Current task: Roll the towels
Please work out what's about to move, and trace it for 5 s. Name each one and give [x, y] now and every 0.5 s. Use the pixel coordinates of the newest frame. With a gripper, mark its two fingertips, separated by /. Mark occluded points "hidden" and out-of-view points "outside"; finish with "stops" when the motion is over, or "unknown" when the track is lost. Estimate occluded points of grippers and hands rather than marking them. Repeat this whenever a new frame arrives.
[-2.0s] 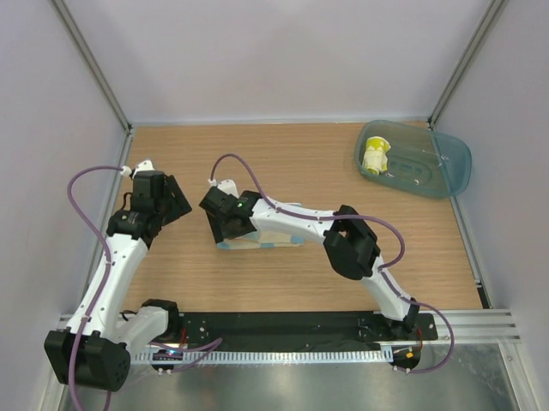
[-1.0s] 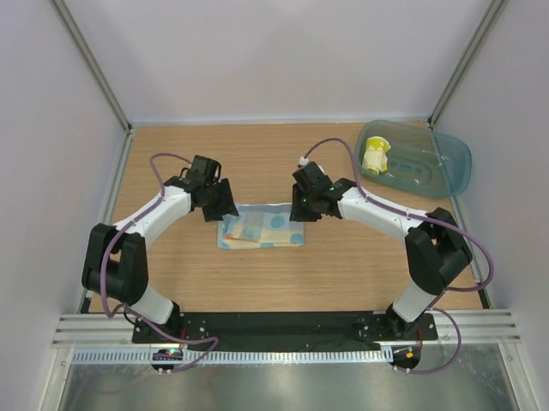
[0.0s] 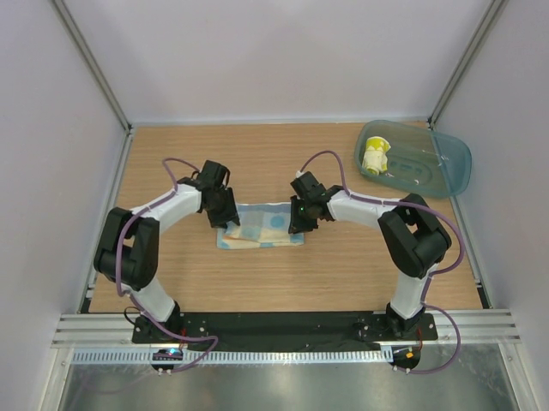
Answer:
blue polka-dot towel: [261, 226] [258, 230] [249, 236] [239, 241] [241, 241] [262, 231] [262, 231] [261, 232] [262, 232] [260, 231] [257, 229]
robot's left gripper: [230, 226]/[239, 223] [233, 223]/[233, 223] [219, 245]/[219, 245] [208, 254]/[209, 254] [212, 253]/[212, 253] [232, 233]/[233, 233] [230, 235]/[232, 234] [232, 234]/[232, 234] [231, 233]/[231, 233] [215, 227]/[227, 227] [225, 218]/[235, 217]
robot's right gripper: [290, 231]/[293, 232] [290, 232]/[294, 232] [287, 229]/[298, 230] [266, 228]/[267, 228] [281, 239]/[281, 239] [314, 248]/[314, 248] [288, 235]/[288, 235] [284, 250]/[284, 250] [289, 253]/[289, 253] [294, 249]/[296, 250] [286, 218]/[288, 219]

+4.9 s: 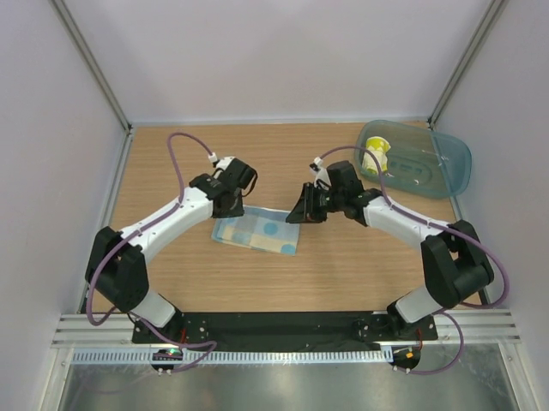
robot's left gripper: [224, 213]/[233, 212] [230, 228]/[237, 228] [224, 236]/[230, 236] [223, 216]/[231, 216] [258, 218]/[271, 222] [283, 252]/[296, 260] [285, 254]/[298, 263] [284, 249]/[295, 257] [287, 254]/[288, 255] [280, 256]/[280, 256] [283, 251]/[283, 251]
robot's right gripper: [287, 220]/[290, 221] [294, 222]/[295, 223] [296, 220]/[297, 220] [302, 216]/[305, 218] [334, 190]/[348, 194] [357, 210]/[377, 217] [358, 211]/[378, 218] [357, 211]/[378, 218] [352, 211]/[372, 218] [312, 230]/[329, 241] [296, 224]/[310, 236]

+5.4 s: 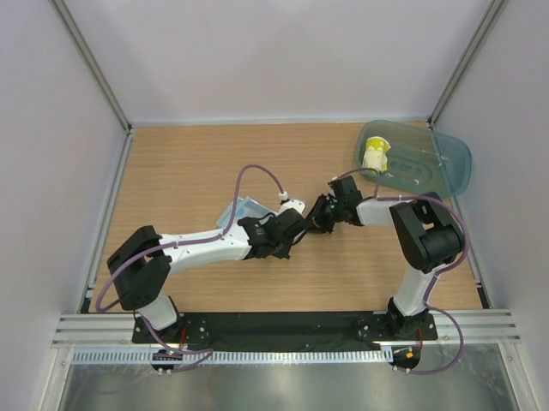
blue polka-dot towel: [262, 228] [266, 231] [272, 235] [269, 236] [260, 233] [248, 228] [245, 226] [245, 225] [246, 225] stops
robot's left gripper: [283, 248]/[284, 248] [287, 259]/[287, 259] [296, 264]/[297, 264] [285, 268]/[285, 268] [275, 261]/[275, 261] [261, 257]/[261, 257] [263, 253]/[264, 253] [264, 252]/[265, 252] [263, 252]/[263, 252] [265, 252]/[265, 252] [269, 252]/[269, 252]
robot's right gripper: [299, 227]/[301, 229] [298, 218]/[312, 226] [321, 198]/[340, 207] [320, 205]/[340, 213] [311, 216]/[327, 220] [292, 230]/[293, 230] [276, 237]/[276, 237] [269, 228]/[270, 228] [273, 218]/[273, 219] [292, 185]/[300, 188] [294, 235]/[303, 239]

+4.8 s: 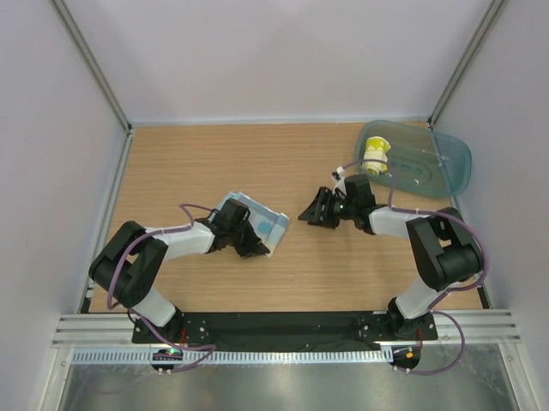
blue polka-dot towel: [250, 224] [250, 224] [250, 225] [252, 225] [255, 225] [257, 226] [258, 227] [260, 224] [262, 223] [270, 229] [278, 238]
robot's left gripper: [268, 252]/[268, 252] [270, 252]/[270, 252] [271, 252]/[271, 252] [270, 254]/[275, 252] [272, 250]/[279, 251] [284, 252]/[292, 255] [279, 251]/[293, 257] [278, 246]/[290, 250] [285, 244]/[285, 244] [288, 255]/[289, 255] [290, 263]/[290, 263]
robot's right gripper: [299, 218]/[308, 222] [279, 232]/[287, 236] [276, 230]/[280, 232] [280, 232]/[282, 233] [285, 235]/[287, 236] [286, 235]/[289, 236] [287, 235]/[290, 236] [288, 231]/[291, 232] [290, 229]/[292, 230] [299, 231]/[306, 233] [308, 230]/[311, 231]

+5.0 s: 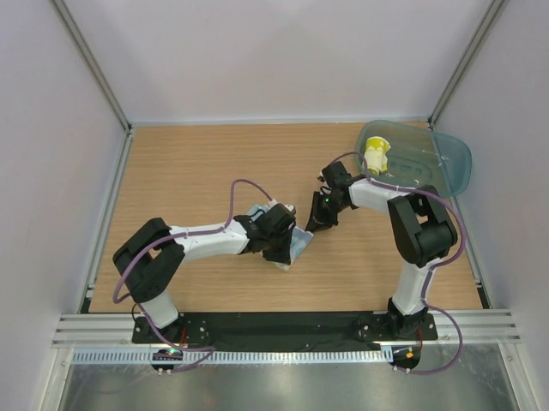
robot's left gripper: [290, 263]/[290, 263] [297, 263]/[297, 263] [291, 257]/[291, 257] [285, 254]/[285, 254] [284, 252]/[284, 252] [283, 252]/[283, 252] [279, 253]/[280, 252] [266, 248]/[270, 247] [289, 254]/[295, 256] [285, 261]/[294, 267] [281, 260]/[294, 267]
robot's right gripper: [307, 230]/[310, 231] [325, 218]/[334, 220] [311, 229]/[323, 233] [300, 235]/[309, 239] [289, 231]/[297, 235] [284, 233]/[291, 236] [286, 235]/[288, 236] [287, 235]/[291, 236] [289, 241]/[293, 242] stops

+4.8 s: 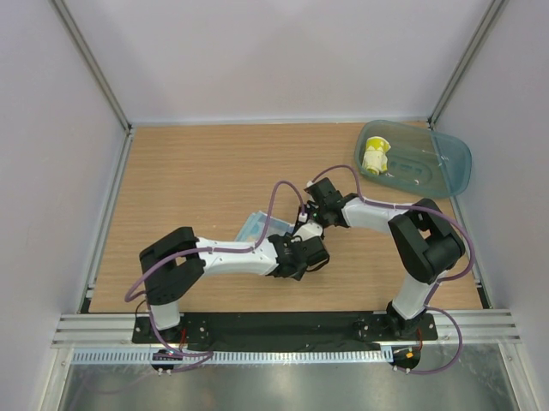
blue polka-dot towel: [269, 238] [272, 234] [277, 236] [282, 241] [280, 241] [278, 242] stops
robot's left gripper: [282, 261]/[295, 268] [283, 257]/[287, 259] [286, 260]/[289, 260] [291, 263]/[294, 263] [291, 268]/[293, 268] [287, 264]/[288, 263] [283, 261]/[284, 260] [282, 261]/[283, 259] [279, 261]/[281, 260] [264, 258]/[273, 255] [284, 252]/[294, 256]
robot's right gripper: [290, 242]/[294, 244] [291, 240]/[295, 242] [290, 240]/[299, 243] [303, 237]/[313, 240] [327, 222]/[340, 225] [310, 236]/[321, 241] [299, 238]/[309, 244] [289, 239]/[298, 244] [287, 242]/[291, 243] stops

